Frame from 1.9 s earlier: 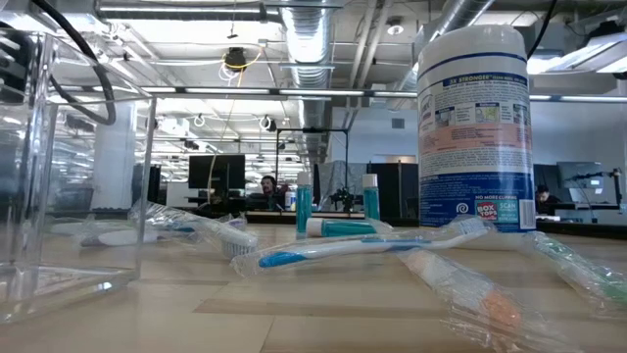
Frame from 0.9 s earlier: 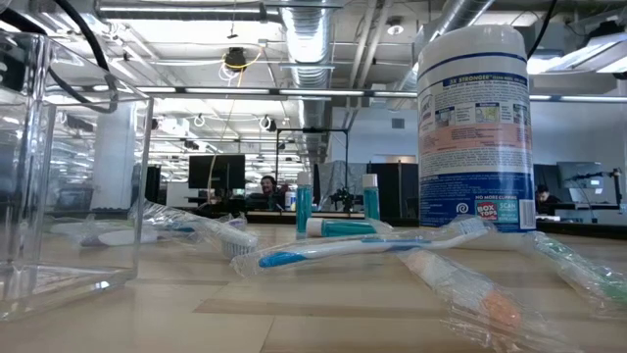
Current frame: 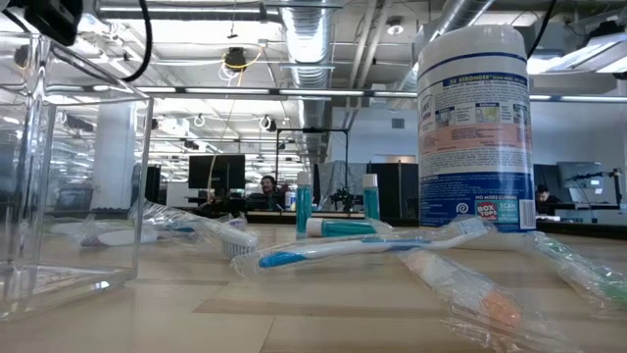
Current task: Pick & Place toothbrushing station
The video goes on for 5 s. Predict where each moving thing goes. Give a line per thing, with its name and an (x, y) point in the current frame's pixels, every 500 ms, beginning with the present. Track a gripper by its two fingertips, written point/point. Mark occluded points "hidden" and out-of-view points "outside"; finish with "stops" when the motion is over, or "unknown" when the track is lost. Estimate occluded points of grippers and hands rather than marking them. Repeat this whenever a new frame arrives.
robot's left gripper: outside (182, 45)/(176, 29) (228, 94)/(227, 83) (258, 124)/(260, 117) (286, 151)/(292, 145) (295, 158)/(304, 154) (297, 143)/(306, 137) (301, 157)/(310, 153) (301, 163)/(310, 159) (301, 164)/(311, 161) (303, 175)/(313, 172)

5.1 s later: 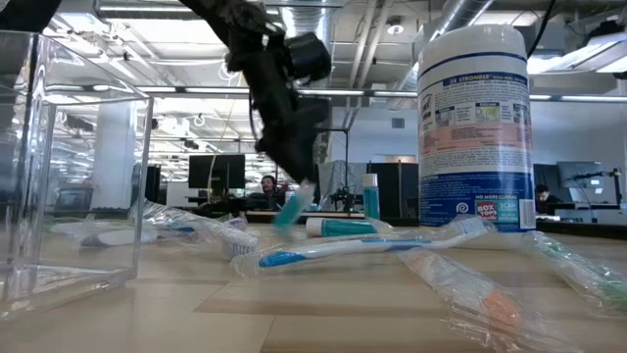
small teal mouthwash bottle with white cap: (294, 208) (252, 223) (252, 223) (252, 223) (252, 223) (250, 223) (247, 223) (243, 222) stops
robot's left gripper: (300, 182)/(309, 180) (288, 188)/(293, 187) (273, 189)/(267, 193) (267, 203)/(254, 208) (271, 206)/(256, 213) (276, 211)/(262, 218) (262, 223)/(249, 228) (267, 218)/(255, 223) (267, 196)/(275, 195) (244, 210)/(257, 210) (246, 212)/(259, 211)
robot's right gripper: outside outside outside (416, 16)/(408, 12) (401, 31)/(396, 27) (397, 35)/(391, 31) (396, 44)/(390, 40) (388, 47)/(382, 43) (392, 45)/(386, 41) (400, 35)/(394, 32) (400, 35)/(394, 32)

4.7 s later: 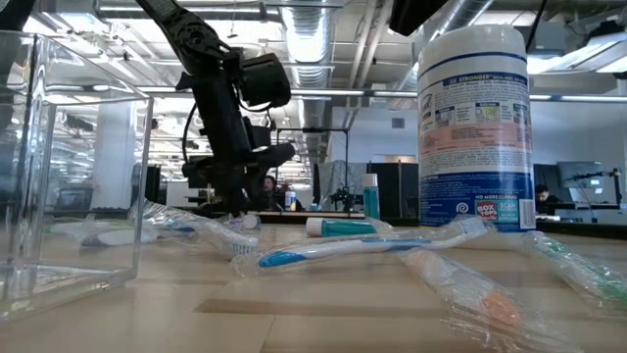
robot's left gripper: (245, 209)/(258, 209) (244, 219)/(257, 219) (251, 221)/(265, 220) (263, 212)/(275, 210) (264, 172)/(263, 176) (252, 207)/(244, 212) (263, 198)/(255, 203) (285, 195)/(278, 200) (272, 197)/(264, 201) (272, 196)/(260, 202) (270, 208)/(256, 214)
robot's right gripper: (400, 35)/(394, 32) (401, 35)/(394, 32) (401, 35)/(394, 32) (401, 35)/(395, 32) (396, 41)/(390, 38) (390, 50)/(385, 47) (392, 53)/(387, 50) (390, 57)/(385, 53) stops

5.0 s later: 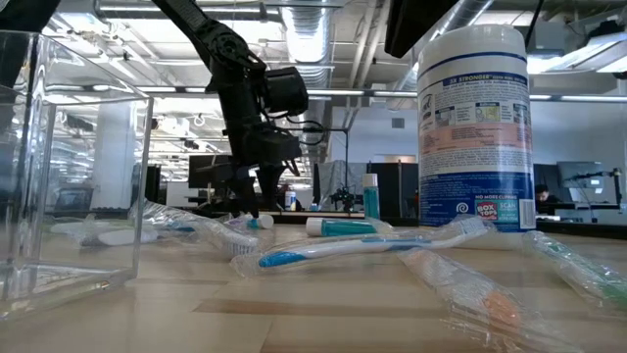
small teal mouthwash bottle with white cap: (251, 223) (249, 223) (246, 223) (247, 211) (248, 185) (229, 153) (200, 138) (156, 108) (105, 62) (61, 23) (41, 15)
robot's left gripper: (270, 208)/(256, 214) (264, 225)/(250, 230) (261, 227)/(253, 230) (272, 214)/(265, 217) (278, 171)/(273, 173) (251, 133)/(246, 132) (222, 105)/(215, 101) (194, 92)/(182, 83) (134, 28)/(109, 12) outside outside
robot's right gripper: (393, 58)/(388, 55) (393, 57)/(387, 54) (392, 57)/(387, 54) (391, 57)/(386, 54) (391, 57)/(386, 54) (389, 56)/(384, 53) (388, 56)/(383, 53) (382, 53)/(377, 51) (383, 48)/(379, 47) stops

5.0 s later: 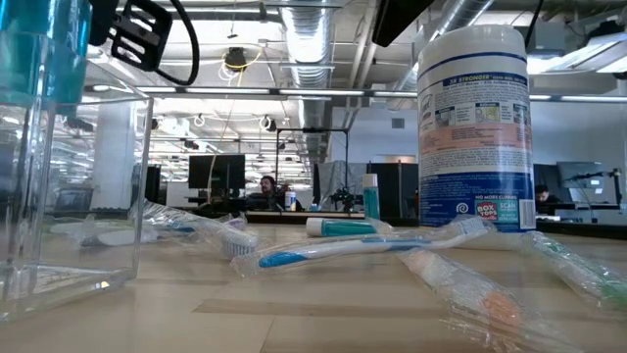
small teal mouthwash bottle with white cap: (41, 15) (0, 0) (0, 8) (1, 49) (5, 89) (8, 129) (10, 152) (11, 163) stops
clear acrylic organizer: (59, 176) (59, 176) (59, 176) (60, 177) (68, 181) (75, 184) (79, 185) stops
robot's left gripper: outside outside outside outside (3, 5)/outside (39, 72)/outside (40, 71)/outside (42, 70)/outside (84, 82)/(25, 59) (103, 41)/(48, 14) (213, 45)/(205, 34)

